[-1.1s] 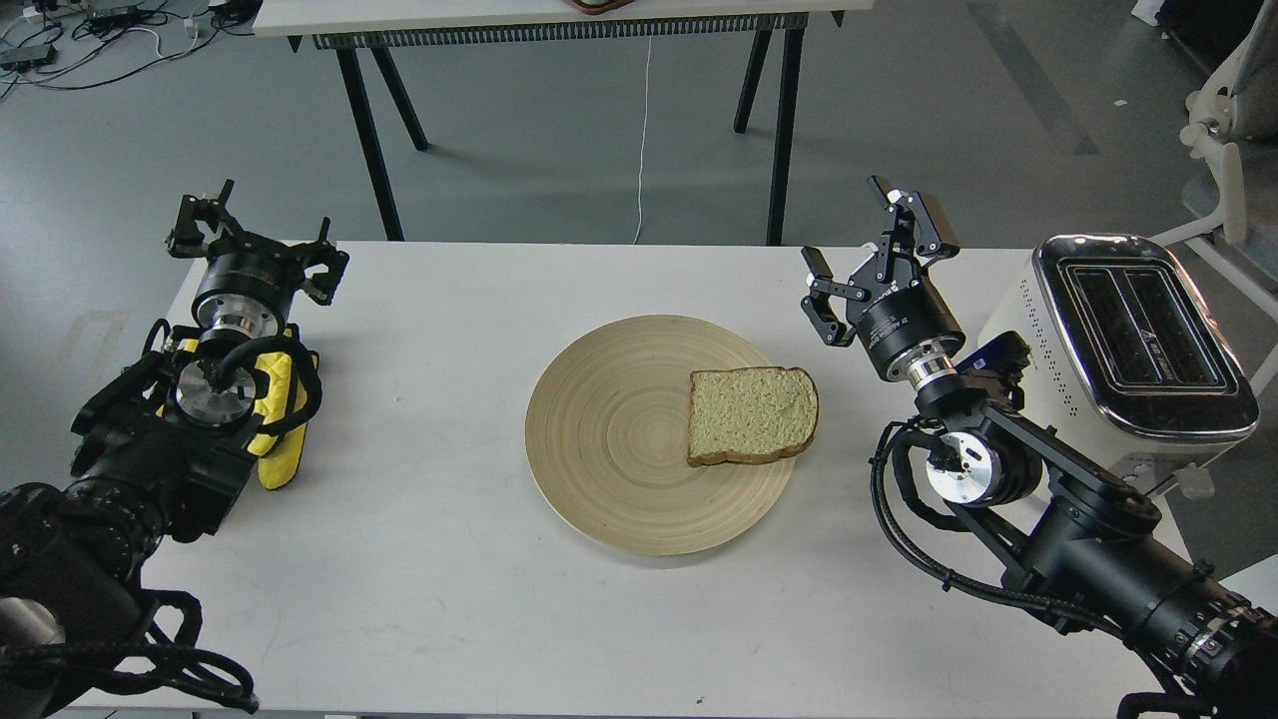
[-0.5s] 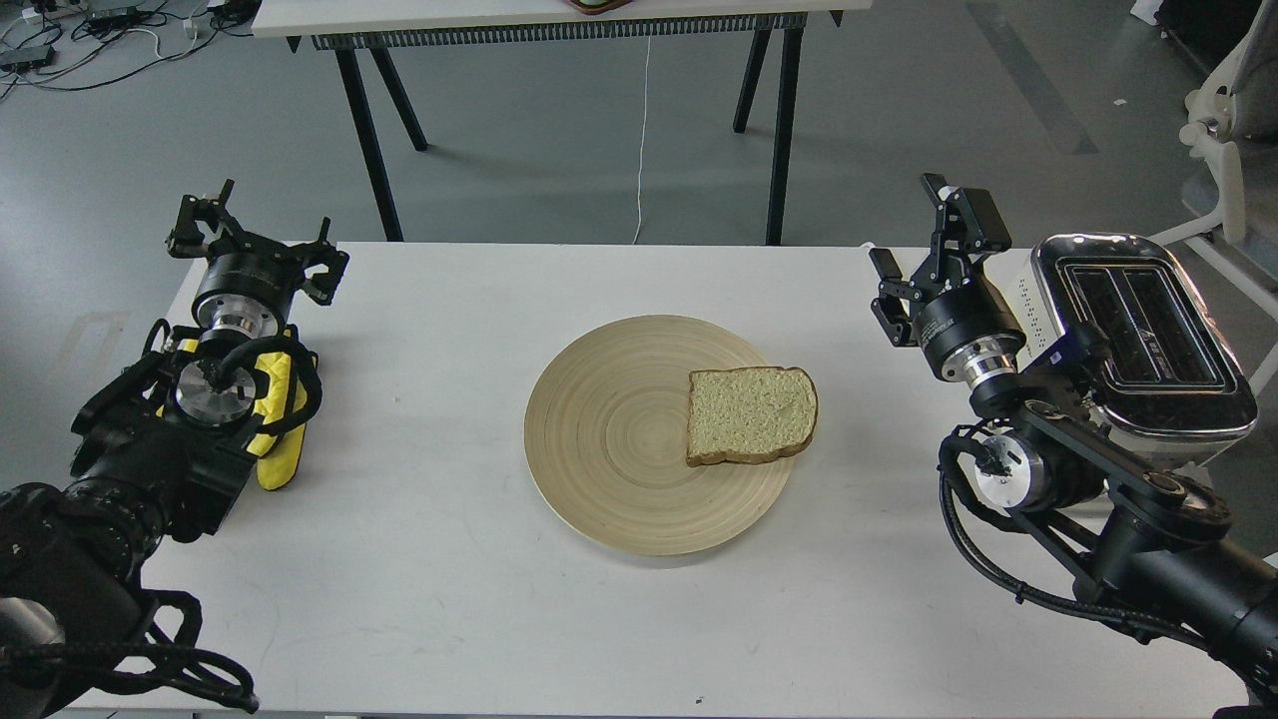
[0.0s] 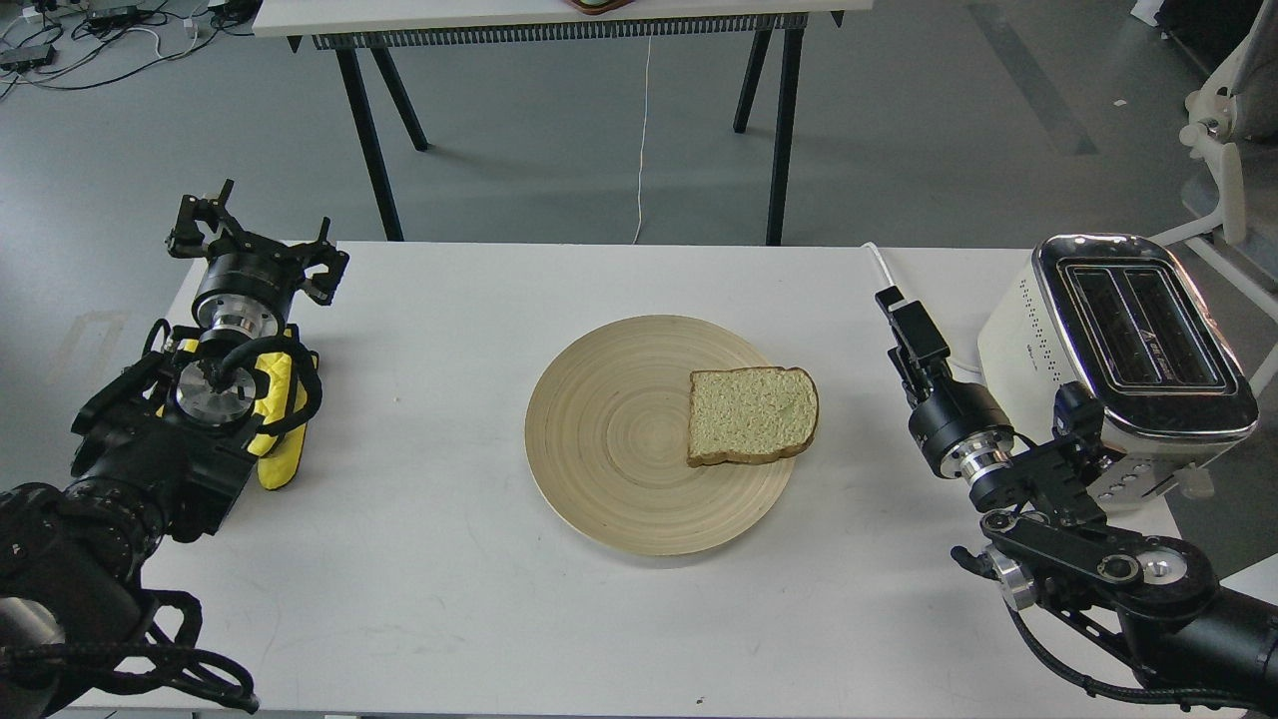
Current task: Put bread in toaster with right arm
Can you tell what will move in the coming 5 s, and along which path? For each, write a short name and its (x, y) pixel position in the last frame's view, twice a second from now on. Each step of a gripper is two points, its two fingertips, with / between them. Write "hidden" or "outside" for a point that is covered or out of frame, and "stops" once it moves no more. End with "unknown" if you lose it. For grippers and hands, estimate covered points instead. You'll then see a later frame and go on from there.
slice of bread: (751, 415) (751, 415) (751, 415) (751, 415) (751, 415) (753, 404) (759, 370) (951, 193) (1219, 142) (1247, 243) (1209, 294)
robot's right gripper: (882, 297)/(893, 348) (815, 369)/(834, 415) (815, 381)/(827, 412) (813, 390)/(826, 417) (809, 401)/(817, 417) (815, 406)/(816, 409) (814, 379)/(814, 379) (1016, 172)/(1016, 172) outside outside outside

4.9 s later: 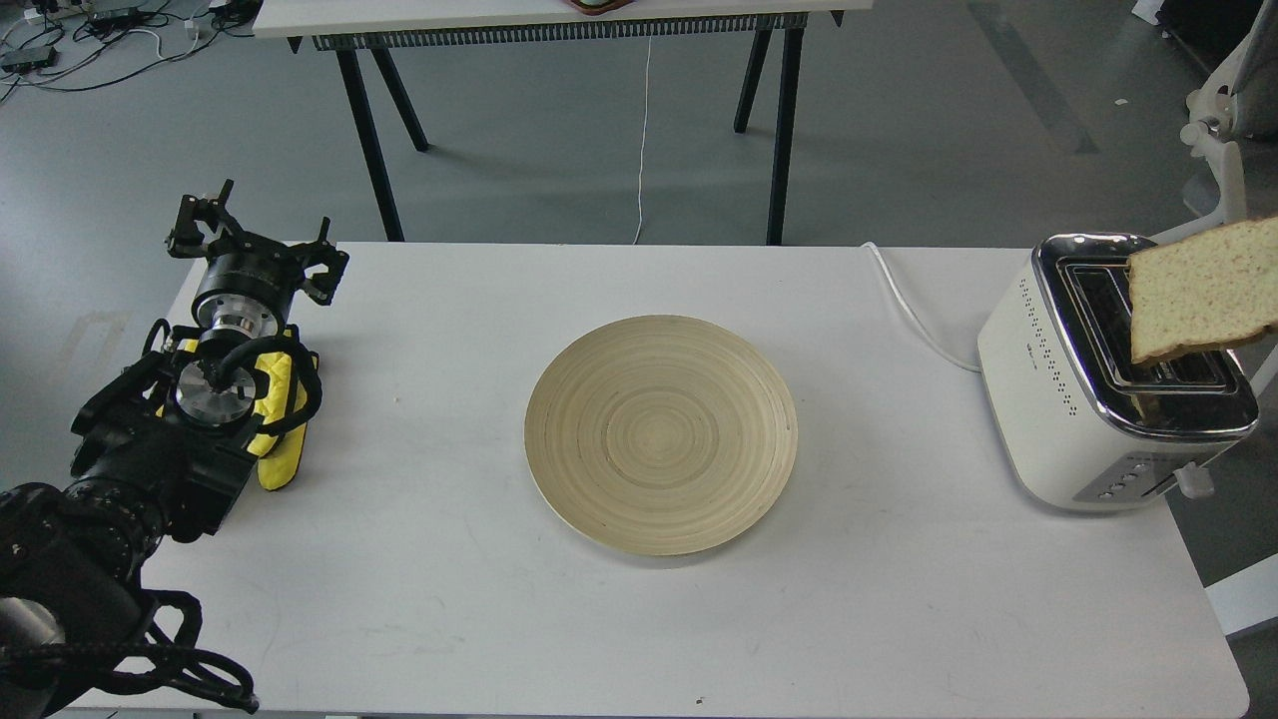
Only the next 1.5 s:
slice of bread: (1214, 292) (1178, 308) (1145, 320) (1128, 318)
robot's right gripper: outside (1256, 284)/(1260, 287) (1211, 270)/(1250, 309) (1043, 181)/(1059, 230)

